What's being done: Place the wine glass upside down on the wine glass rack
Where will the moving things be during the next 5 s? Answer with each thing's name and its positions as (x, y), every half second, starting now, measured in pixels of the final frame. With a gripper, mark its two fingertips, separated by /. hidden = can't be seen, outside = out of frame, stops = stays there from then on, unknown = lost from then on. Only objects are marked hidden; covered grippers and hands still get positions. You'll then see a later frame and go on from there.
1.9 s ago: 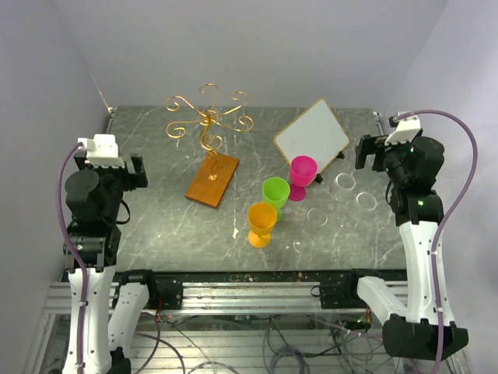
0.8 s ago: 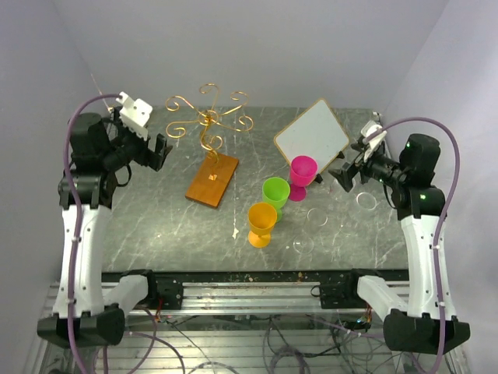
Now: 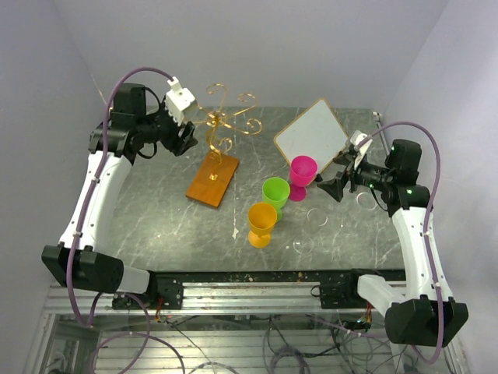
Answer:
gold wire rack with wooden base: (216, 148) (211, 149) (205, 149) (198, 152) (188, 157) stops
clear wine glass: (310, 230) (310, 230) (310, 230) (310, 230) (310, 230) (310, 230) (310, 230) (310, 230) (312, 227) (316, 215) (316, 187)
robot's left gripper: (186, 126)/(199, 142) (184, 125)/(195, 140) (183, 125)/(195, 139) (164, 132)/(181, 142) (160, 140)/(178, 150) (162, 135)/(180, 145) (161, 142)/(178, 152) (159, 146)/(181, 159) (152, 153)/(178, 170) (141, 155)/(168, 173) (132, 148)/(163, 165)
robot's right gripper: (317, 183)/(332, 160) (316, 187)/(331, 164) (317, 186)/(333, 163) (322, 177)/(342, 158) (325, 170)/(347, 153) (318, 181)/(338, 159) (307, 206)/(319, 183) (315, 212)/(324, 195) (317, 212)/(322, 203) (324, 209)/(324, 207) (337, 178)/(337, 176)

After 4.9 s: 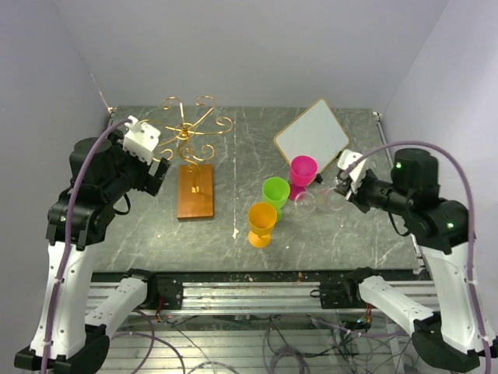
clear wine glass: (321, 201) (299, 146) (279, 100) (272, 98) (265, 97) (265, 96) (265, 98) (213, 89) (156, 79) (100, 68) (107, 101)
robot's left gripper: (134, 151)/(164, 169) (134, 127)/(167, 142) (182, 95)/(201, 102) (210, 96)/(221, 102) (212, 100)/(222, 104) (212, 101)/(219, 104) (217, 104)/(221, 105) (212, 101)/(212, 101) (138, 70)/(138, 70) (39, 66)/(39, 66) (71, 86)/(71, 86)
robot's right gripper: (335, 188)/(336, 186) (318, 135)/(319, 134) (313, 78)/(314, 77) (299, 78)/(300, 77) (299, 81)/(300, 80) (301, 81)/(301, 80) (299, 83)/(300, 82) (296, 96)/(307, 80) (325, 99)/(354, 75) (320, 132)/(344, 112) (320, 136)/(343, 115)

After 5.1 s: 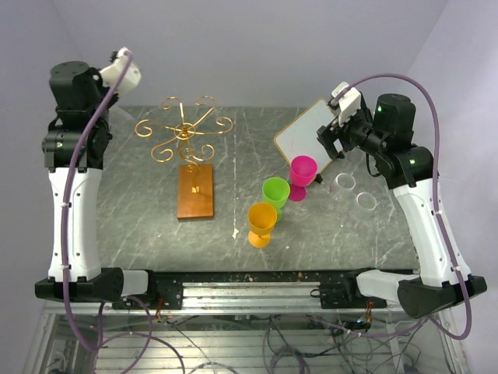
clear wine glass: (110, 108) (129, 115) (148, 123) (165, 130) (172, 128) stops
robot's left gripper: (81, 88)/(81, 88) (136, 97)/(136, 97) (155, 96)/(155, 96) (169, 99)/(169, 99) (177, 95)/(177, 95) (170, 94)/(170, 94) (168, 93)/(168, 93) (170, 94)/(170, 94) (166, 98)/(166, 98) (166, 102)/(166, 102) (169, 105)/(169, 105)
robot's right gripper: (318, 137)/(341, 116) (312, 145)/(332, 123) (311, 148)/(330, 125) (310, 149)/(329, 126) stops

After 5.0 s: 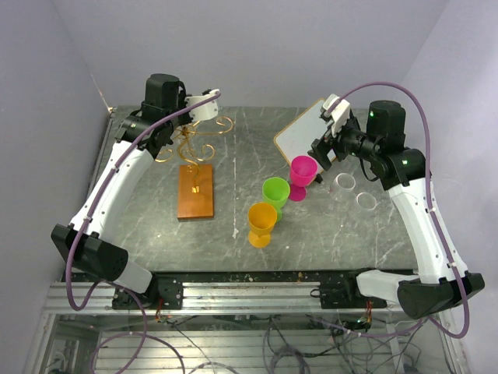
pink plastic wine glass: (302, 177) (302, 177) (302, 177) (302, 177) (302, 177) (302, 177) (302, 177) (300, 178) (299, 168) (301, 126) (284, 93)
robot's left gripper: (169, 104)/(169, 104) (169, 107)/(170, 109) (167, 106)/(170, 113) (163, 102)/(169, 117) (152, 91)/(166, 121) (128, 81)/(153, 108) (124, 78)/(152, 104) (127, 80)/(154, 106) (128, 80)/(155, 106) (129, 70)/(163, 93) (167, 70)/(194, 89)
robot's right gripper: (309, 152)/(327, 128) (309, 152)/(327, 128) (309, 152)/(327, 128) (310, 152)/(330, 128) (314, 156)/(335, 131) (312, 160)/(332, 141) (310, 169)/(321, 161) (309, 169)/(311, 167) (308, 157)/(309, 157) (317, 113)/(318, 113) (304, 82)/(305, 81)

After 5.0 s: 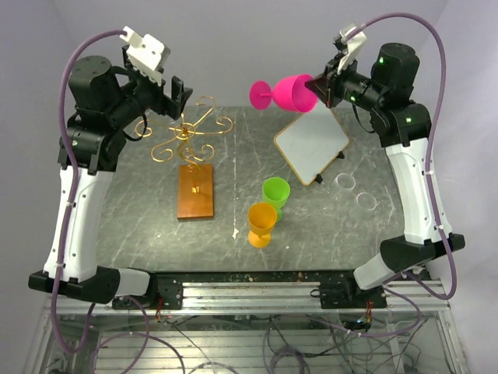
pink plastic wine glass: (286, 93) (264, 84) (263, 86) (263, 87) (262, 89) (237, 77) (175, 79) (101, 90) (92, 122) (120, 150) (147, 155)
robot's left gripper: (165, 70)/(192, 89) (210, 80)/(229, 87) (228, 92)/(236, 93) (232, 93)/(232, 93) (232, 91)/(232, 91) (202, 77)/(202, 77) (135, 61)/(135, 61) (55, 76)/(55, 76) (56, 115)/(56, 115) (97, 130)/(97, 130) (132, 129)/(132, 129)
robot's right gripper: (306, 83)/(307, 83) (286, 73)/(287, 72) (283, 75)/(284, 74) (285, 75)/(286, 74) (283, 84)/(291, 75) (292, 87)/(312, 68) (309, 91)/(332, 70) (313, 119)/(335, 97) (313, 123)/(335, 100) stops

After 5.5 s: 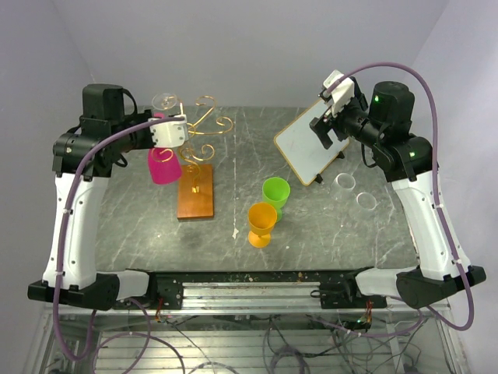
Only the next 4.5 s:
pink plastic wine glass: (163, 152) (162, 147) (161, 142) (157, 141) (154, 142) (151, 143) (147, 147) (147, 153) (151, 156) (153, 156)
robot's left gripper: (146, 125)/(146, 125) (145, 117)/(145, 117) (144, 114)/(144, 114) (139, 116)/(139, 116) (139, 118)/(139, 118) (139, 118)/(139, 118) (137, 121)/(137, 121) (140, 127)/(140, 127) (143, 128)/(143, 128) (144, 130)/(144, 130)

